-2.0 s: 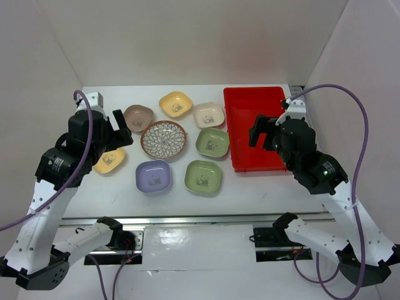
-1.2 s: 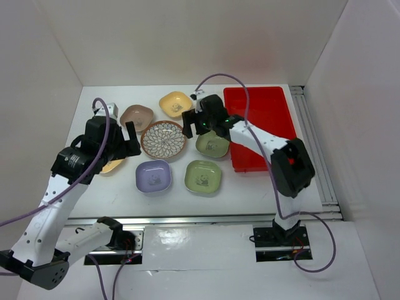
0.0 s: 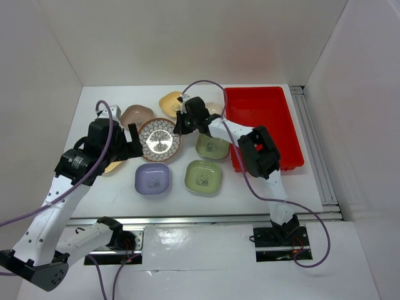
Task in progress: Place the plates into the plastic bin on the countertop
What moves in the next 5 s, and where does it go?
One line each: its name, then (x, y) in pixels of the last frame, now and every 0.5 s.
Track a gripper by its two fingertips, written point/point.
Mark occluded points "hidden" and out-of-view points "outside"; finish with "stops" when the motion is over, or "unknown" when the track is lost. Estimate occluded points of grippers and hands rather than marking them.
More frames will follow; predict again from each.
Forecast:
round flower-patterned plate: (159, 140) (181, 135) (213, 129) (244, 123) (253, 123) stops
green square plate: (212, 144) (211, 145) (210, 145) (209, 145) (208, 145) (208, 145) (208, 145) (208, 144) (204, 140) (196, 134) (216, 101)
robot's left gripper: (118, 149)/(141, 146) (119, 151)/(143, 147) (127, 149)/(149, 147) (132, 150)/(154, 149) (133, 151)/(155, 150) (124, 151)/(146, 147) (119, 152)/(141, 147) stops
robot's right gripper: (176, 132)/(176, 132) (184, 123)/(184, 123) (253, 95)/(253, 95) (270, 125)/(271, 125) (267, 121)/(277, 128) (229, 101)/(248, 103) (187, 137)/(201, 135) (184, 140)/(196, 139) (192, 141)/(193, 140) (173, 133)/(173, 133) (198, 99)/(198, 99)

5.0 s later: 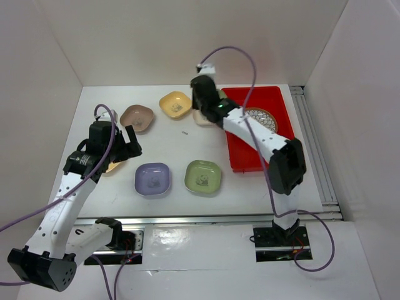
green square plate: (214, 101) (256, 109) (254, 122) (250, 125) stops
cream square plate: (208, 113) (208, 113) (208, 113) (203, 115) (203, 116) (202, 117) (196, 124) hidden (262, 109) (257, 119) (249, 123)
robot's right gripper: (198, 98)/(198, 98) (245, 107)/(245, 107) (235, 120)/(253, 116) (183, 113)/(201, 104) (190, 126)/(206, 117) (191, 133)/(197, 129) (177, 136)/(177, 136) (184, 97)/(184, 97) (242, 113)/(242, 113) (238, 121)/(239, 121) (208, 126)/(224, 112)

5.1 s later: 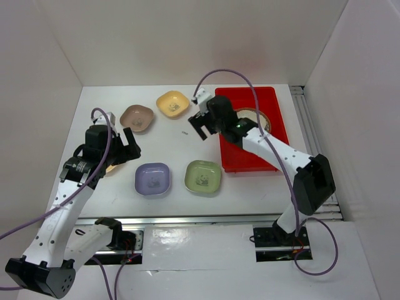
green square plate: (203, 177) (205, 176) (200, 180) (198, 182) (199, 183) (197, 183) (194, 177) (201, 148) (253, 119) (249, 123) (248, 124)
robot's left gripper: (118, 154)/(139, 148) (115, 154)/(136, 148) (114, 154)/(136, 148) (115, 154)/(137, 148) (115, 154)/(137, 148) (116, 154)/(137, 148) (116, 154)/(137, 148) (116, 154)/(137, 148) (118, 155)/(139, 148) (118, 156)/(139, 149) (99, 161)/(119, 148)
robot's right gripper: (200, 129)/(216, 115) (185, 185)/(196, 175) (190, 191)/(200, 182) (190, 187)/(201, 177) (200, 175)/(214, 168) (214, 184)/(223, 180) (211, 179)/(211, 179) (206, 142)/(206, 142) (272, 123)/(272, 123) (254, 117)/(273, 122) (180, 158)/(199, 151)

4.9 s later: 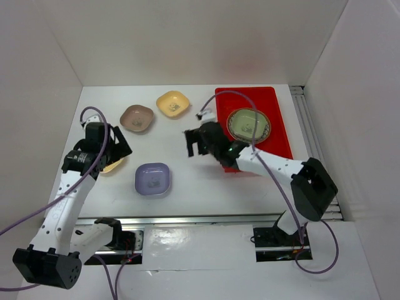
purple square plate: (152, 179) (151, 179) (148, 181) (148, 181) (158, 169) (227, 110) (247, 117) (249, 122) stops
robot's left gripper: (106, 159)/(127, 149) (88, 165)/(106, 149) (91, 163)/(109, 148) (92, 163)/(110, 148) (90, 163)/(108, 147) (91, 162)/(110, 147) (94, 160)/(112, 145) (95, 159)/(113, 145) (102, 157)/(121, 144) stops
robot's right gripper: (189, 145)/(209, 139) (171, 172)/(188, 164) (162, 169)/(179, 161) (156, 174)/(168, 167) (167, 163)/(167, 163) (253, 100)/(253, 100) (266, 117)/(267, 117) (212, 102)/(232, 103) (185, 108)/(202, 103) (176, 95)/(193, 91) (178, 108)/(192, 104)

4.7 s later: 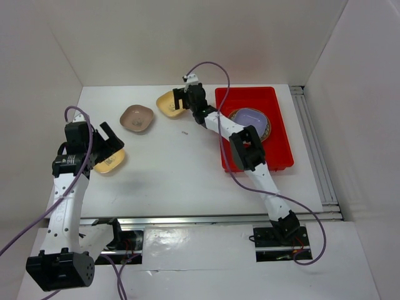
yellow square plate: (173, 104) (174, 110) (182, 114) (220, 114) (246, 115) (250, 119) (251, 122) stops
brown square plate: (137, 118) (137, 118) (137, 118) (137, 118) (137, 118) (137, 118) (137, 118) (136, 118) (140, 119) (160, 116) (178, 112)
robot's left gripper: (104, 154)/(122, 142) (103, 154)/(122, 142) (103, 154)/(121, 142) (104, 154)/(122, 142) (108, 154)/(125, 142) (104, 156)/(122, 144) (104, 141)/(122, 128) (113, 135)/(128, 126) (121, 121)/(121, 121) (154, 114)/(155, 114) (159, 109)/(159, 109)
robot's right gripper: (175, 100)/(191, 96) (184, 109)/(189, 108) (189, 106)/(189, 106) (213, 82)/(213, 82) (268, 117)/(268, 117) (258, 112)/(277, 118) (223, 103)/(243, 103) (198, 124)/(216, 118) (190, 133)/(207, 125) (179, 115)/(197, 110) (187, 112)/(206, 110)

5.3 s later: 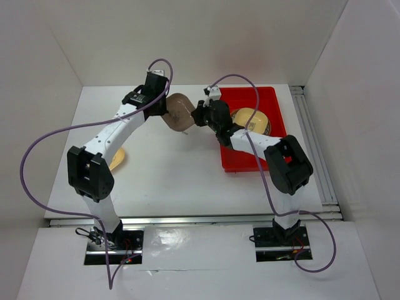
brown square plate: (179, 112) (203, 109) (251, 109) (251, 119) stops
yellow square plate: (107, 157) (107, 157) (107, 157) (107, 157) (107, 157) (105, 148) (105, 147) (105, 147) (120, 144) (142, 139) (158, 132)
robot's left gripper: (161, 110)/(161, 110) (144, 105)/(166, 104) (125, 112)/(147, 106) (92, 137)/(112, 125) (81, 172)/(95, 155) (100, 187)/(110, 172) (97, 171)/(106, 154) (93, 166)/(102, 150) (103, 164)/(104, 163) (128, 150)/(128, 150) (142, 142)/(142, 142)
robot's right gripper: (193, 113)/(195, 113) (217, 113)/(217, 113) (267, 120)/(267, 120) (258, 119)/(271, 133) (232, 105)/(250, 115) (209, 111)/(229, 113) (202, 112)/(222, 113) (197, 114)/(217, 114) (197, 114)/(217, 113) (182, 123)/(201, 120) (173, 127)/(190, 124)

